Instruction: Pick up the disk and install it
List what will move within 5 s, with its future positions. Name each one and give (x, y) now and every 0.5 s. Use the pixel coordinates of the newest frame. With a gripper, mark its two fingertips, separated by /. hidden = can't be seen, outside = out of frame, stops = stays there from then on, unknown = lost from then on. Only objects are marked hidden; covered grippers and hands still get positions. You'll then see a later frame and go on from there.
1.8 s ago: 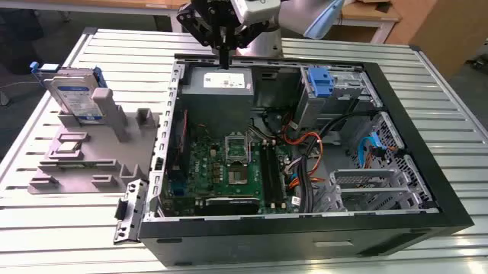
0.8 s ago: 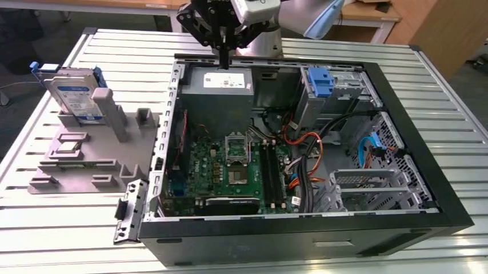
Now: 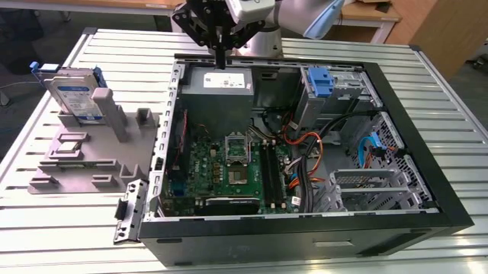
gripper: (222, 66)/(222, 66) (221, 66)/(220, 66) (220, 66)/(220, 66) (219, 66)/(219, 66) (215, 66)/(215, 66) (210, 66)/(210, 66) stops

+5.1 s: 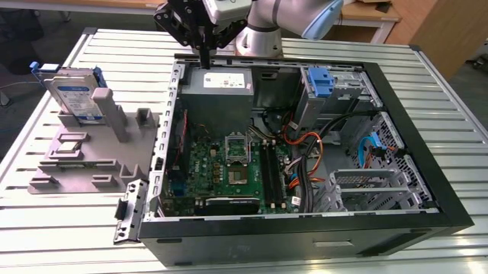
gripper: (207, 66)/(207, 66) (205, 66)/(205, 66) (202, 66)/(201, 66) (196, 66)/(196, 66) (191, 66)/(191, 66) (187, 66)/(187, 66) (187, 66)/(187, 66) (186, 66)/(186, 66) (184, 66)/(184, 66) (178, 66)/(177, 66) (169, 67)/(169, 67)

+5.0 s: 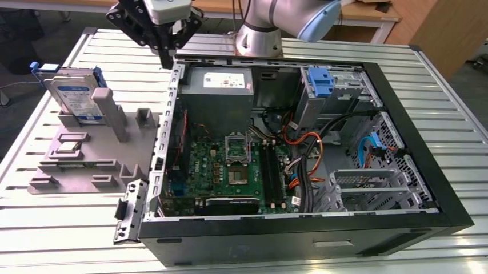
gripper: (169, 67)/(169, 67) (160, 67)/(159, 67) (150, 67)/(149, 67) (141, 67)/(141, 67) (134, 67)/(134, 67) (129, 67)/(129, 67) (125, 70)/(125, 70) (118, 72)/(118, 72) (108, 74)/(108, 74) (97, 76)/(97, 76) (88, 77)/(88, 77)

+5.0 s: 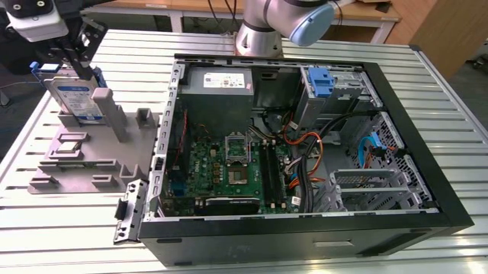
gripper: (88, 77)/(88, 77) (80, 79)/(80, 79) (76, 81)/(75, 81) (71, 83)/(70, 83) (66, 84)/(66, 84) (65, 84)/(65, 84) (67, 82)/(67, 82) (70, 76)/(70, 76) (74, 70)/(74, 70) (75, 67)/(75, 67) (71, 66)/(71, 66)

